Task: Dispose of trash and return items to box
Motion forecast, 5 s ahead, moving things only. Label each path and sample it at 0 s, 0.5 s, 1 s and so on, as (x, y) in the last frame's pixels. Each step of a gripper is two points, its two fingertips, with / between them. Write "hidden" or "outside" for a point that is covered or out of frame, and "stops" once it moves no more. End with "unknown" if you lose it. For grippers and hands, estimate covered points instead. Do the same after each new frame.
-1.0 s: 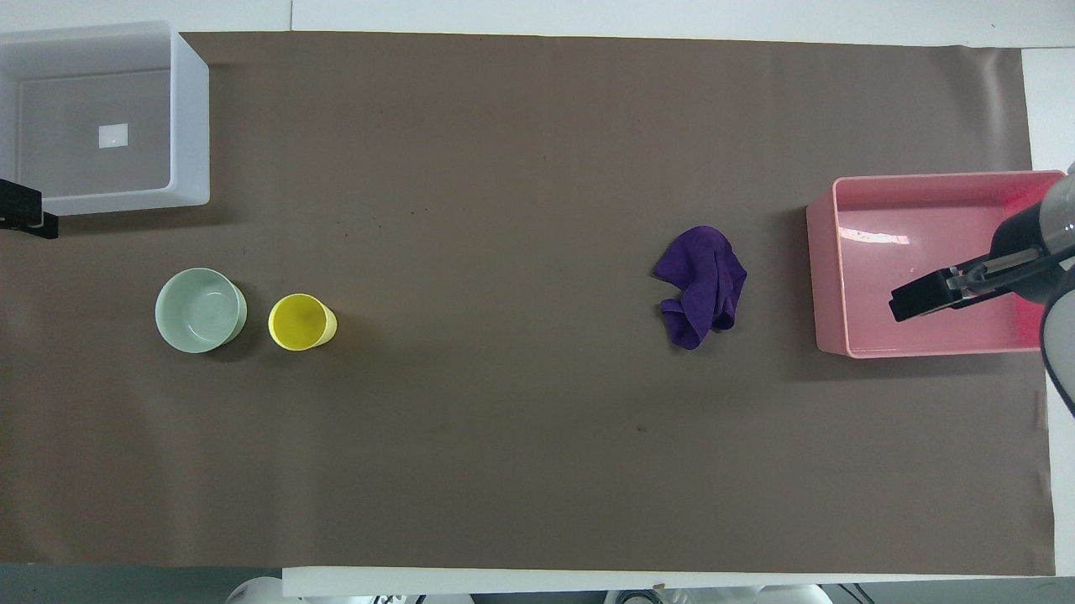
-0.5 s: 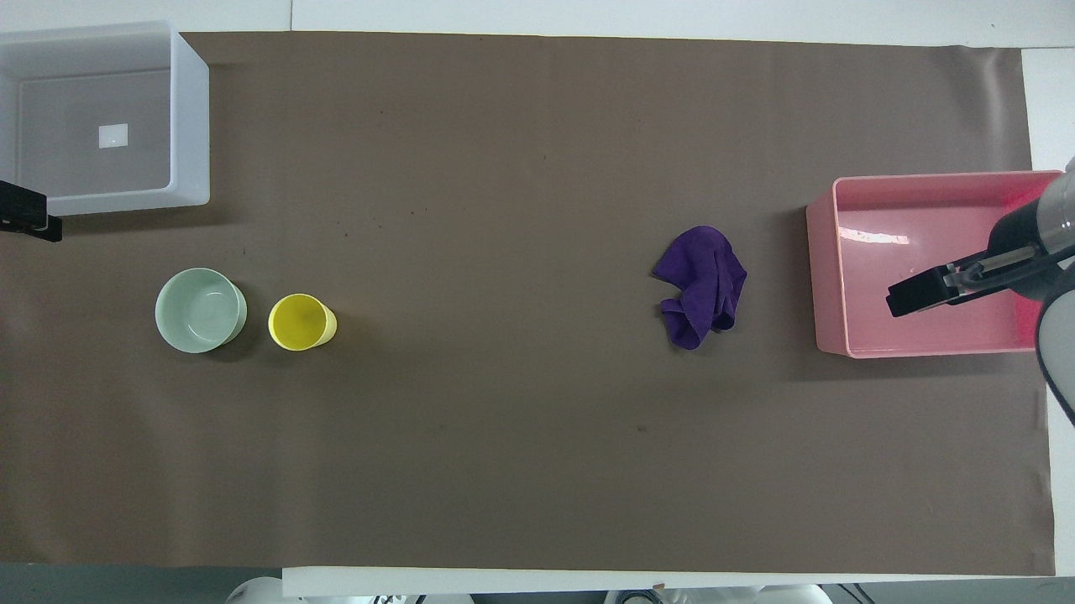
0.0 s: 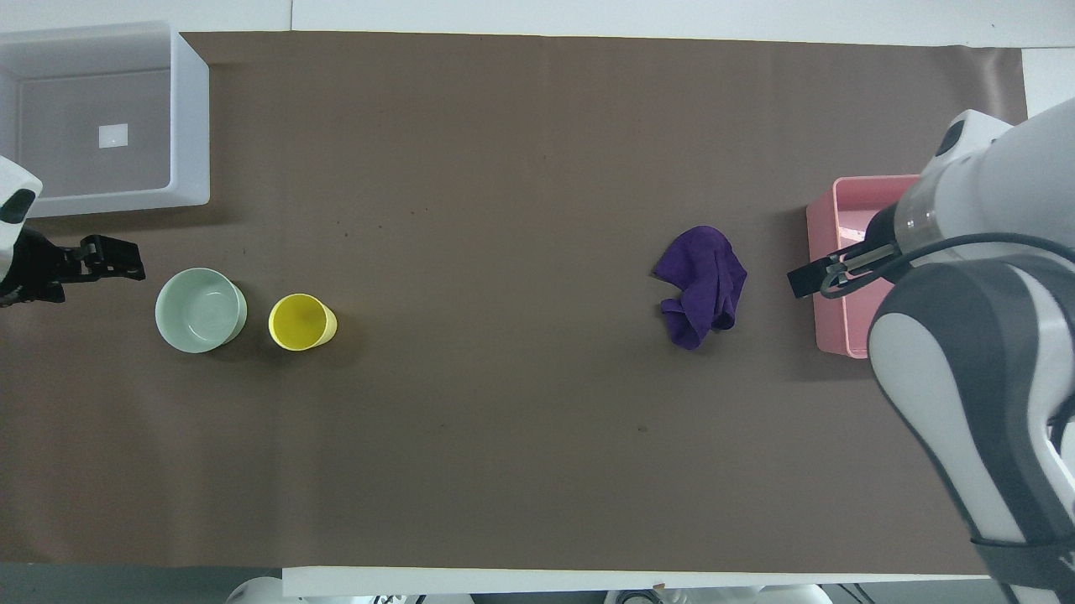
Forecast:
pale green bowl: (200, 310) (200, 311) (210, 322) (168, 292) (103, 207) (108, 137) (113, 119) stops
purple cloth: (700, 285) (700, 285) (698, 286) (696, 287) (744, 274) (853, 251) (905, 264) (892, 283) (884, 290) stops
robot's left gripper: (133, 269)/(57, 291) (191, 327)/(130, 348) (185, 337)/(174, 341) (132, 331)/(129, 332) (17, 199)/(14, 201) (58, 136)/(56, 138) (82, 122)/(61, 137) (64, 136)/outside (219, 271)/(147, 291) (278, 324)/(213, 337) (279, 330)/(247, 336)
robot's right gripper: (875, 259)/(802, 284) (780, 266)/(722, 286) (741, 270)/(690, 287) (710, 279)/(699, 283) (731, 268)/(725, 270) (861, 236)/(853, 237) (933, 256)/(924, 259) (911, 273)/(899, 277) (930, 263)/(885, 279) (880, 241)/(820, 259) (877, 243)/(810, 258)

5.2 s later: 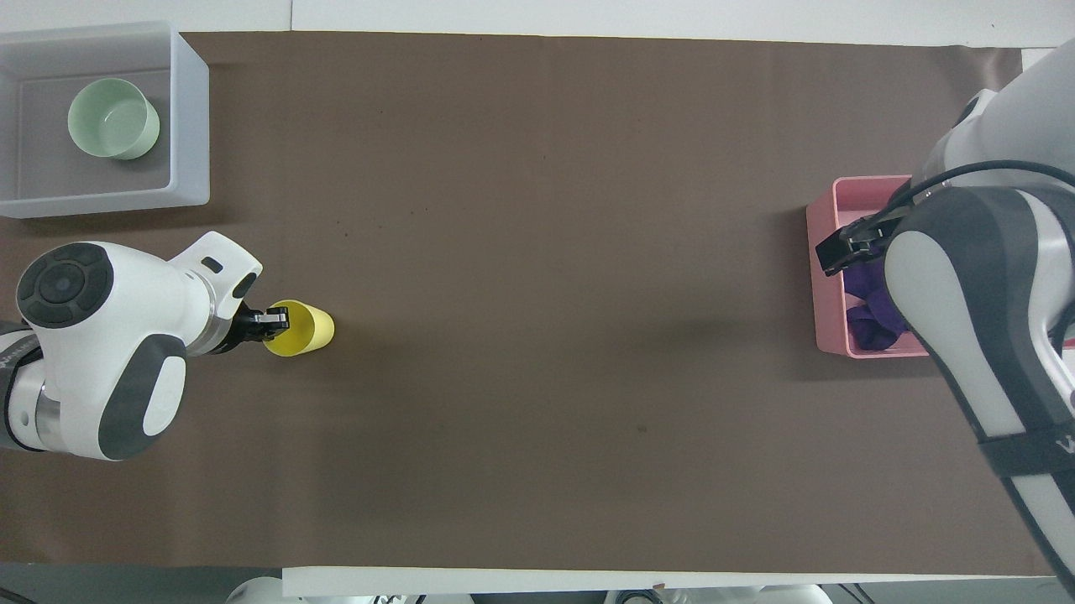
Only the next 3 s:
yellow cup: (297, 327) (240, 259) (86, 126) (109, 117) stops
robot's left gripper: (269, 330)/(259, 332) (199, 263)/(197, 264) (30, 130)/(28, 132) (80, 131)/(78, 132) (80, 93)/(42, 117) (90, 184)/(15, 216) (71, 240)/outside
robot's right gripper: (899, 251)/(829, 265) (961, 269)/(881, 291) (974, 271)/(889, 294) stops

